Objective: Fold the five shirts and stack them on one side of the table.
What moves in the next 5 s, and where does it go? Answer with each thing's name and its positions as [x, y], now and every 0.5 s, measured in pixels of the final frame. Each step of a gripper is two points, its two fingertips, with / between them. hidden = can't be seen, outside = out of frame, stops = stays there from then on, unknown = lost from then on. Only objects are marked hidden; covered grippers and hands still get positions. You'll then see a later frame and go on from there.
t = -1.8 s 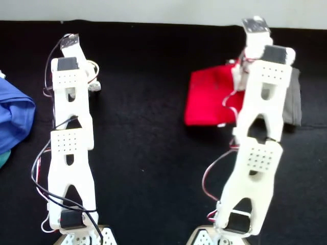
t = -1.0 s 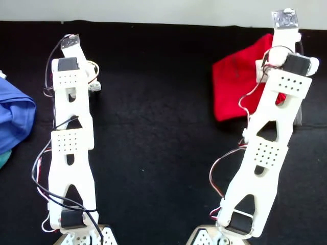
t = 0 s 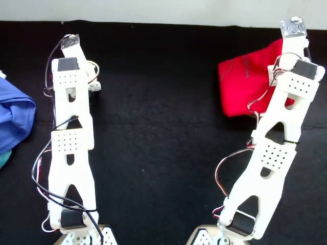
red shirt: [258, 81] [269, 84] [274, 87] stops
left gripper: [85, 94]/[78, 95] [85, 94]/[78, 95] [85, 94]/[78, 95] [85, 94]/[78, 95] [85, 94]/[78, 95] [85, 94]/[78, 96] [83, 94]/[77, 96] [72, 90]/[65, 91] outside outside outside
right gripper: [284, 66]/[289, 66] [293, 74]/[299, 74] [287, 73]/[301, 75] [282, 67]/[301, 70] [285, 60]/[303, 64] [279, 64]/[295, 68] [237, 114]/[250, 115] [203, 155]/[214, 152] stops

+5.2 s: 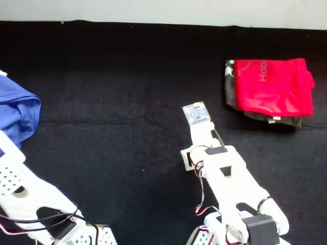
blue shirt: [10, 113] [31, 117] [56, 126] [81, 134] [101, 141] [101, 141] [101, 141] [100, 140] [93, 141] [82, 143] [71, 145]
left gripper: outside [18, 89]/[11, 89] [34, 102]/[20, 100] [49, 116]/[28, 110] [64, 132]/[39, 123] [80, 157]/[58, 146] [88, 163]/[68, 151] [74, 138]/[64, 132] outside outside outside
right gripper: [203, 156]/[213, 153] [203, 156]/[213, 153] [203, 156]/[213, 153] [203, 156]/[213, 153] [203, 156]/[213, 153] [202, 156]/[213, 153] [202, 156]/[213, 153] [202, 156]/[213, 153] [188, 150]/[199, 145] [163, 142]/[177, 133] [139, 133]/[155, 120]

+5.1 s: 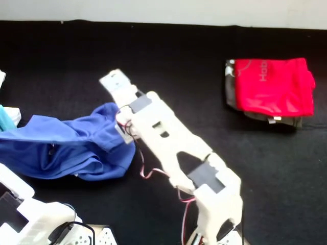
blue shirt: [68, 146] [68, 146] [75, 136] [88, 120] [101, 104] [117, 107] [136, 124] [155, 140] [165, 151] [170, 159] [175, 166]
right gripper: [134, 131]/[150, 118] [131, 132]/[141, 124] [146, 110]/[153, 106] [172, 74]/[179, 70] [198, 37]/[205, 35] [229, 34]/[235, 33] [263, 54]/[269, 54] [297, 74]/[303, 75] [312, 88]/[319, 90] [316, 98]/[322, 100] [319, 109]/[326, 111]

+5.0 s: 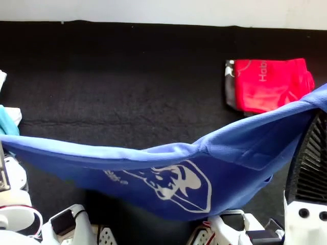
blue shirt: [175, 166] [176, 181] [163, 157] [132, 101] [134, 104] [141, 113] [143, 116] [144, 119] [144, 119] [142, 120] [141, 120]
left gripper: outside outside outside [16, 62]/[10, 62] [39, 66]/[34, 66] [55, 103]/[50, 103] [62, 130]/[57, 129] [65, 144]/[60, 143] [68, 150]/[62, 148] [67, 152]/[61, 150] [65, 153]/[58, 150]
right gripper: [319, 109]/[326, 111] [320, 142]/[323, 146] [287, 78]/[295, 77] [223, 10]/[230, 8] [213, 36]/[219, 33] [212, 79]/[218, 77] [217, 102]/[223, 100] [220, 121]/[225, 119] [219, 132]/[225, 130] [214, 137]/[220, 135] [210, 140]/[219, 136]

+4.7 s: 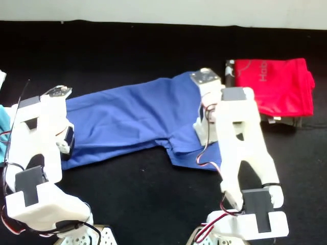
left gripper: [66, 152]/[60, 150] [64, 153]/[57, 151] [65, 148]/[47, 139] [69, 152]/[48, 142] [72, 154]/[53, 147] [68, 148]/[51, 145] [62, 154]/[46, 151] [74, 121]/[55, 117] [72, 115]/[61, 115] [60, 112]/[54, 114] [59, 117]/[46, 119]
right gripper: [212, 138]/[217, 136] [209, 140]/[221, 136] [209, 130]/[226, 125] [207, 127]/[226, 121] [205, 128]/[224, 122] [205, 127]/[224, 122] [204, 124]/[224, 119] [199, 99]/[218, 95] [198, 97]/[213, 95] [209, 87]/[216, 86] [208, 75]/[224, 73]

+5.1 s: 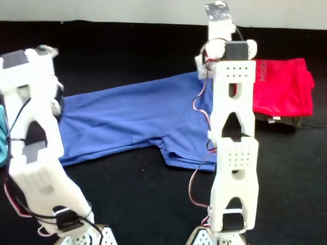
blue shirt: [139, 119] [139, 119] [139, 119] [139, 121] [139, 121] [139, 121] [139, 121] [135, 117] stops
left gripper: [59, 118]/[45, 119] [67, 144]/[52, 144] [64, 144]/[54, 145] [64, 146]/[55, 147] [63, 147]/[56, 148] [63, 147]/[56, 148] [63, 147]/[56, 148] [63, 147]/[56, 148] [63, 147]/[56, 148] [63, 147]/[56, 148] [63, 150]/[52, 151]
right gripper: [208, 72]/[226, 70] [192, 116]/[211, 110] [187, 146]/[200, 139] [183, 157]/[196, 147] [184, 169]/[195, 154] [187, 169]/[194, 159] [188, 158]/[191, 153] [185, 119]/[189, 113] [177, 97]/[181, 93] [174, 89]/[189, 82] [182, 98]/[198, 91]

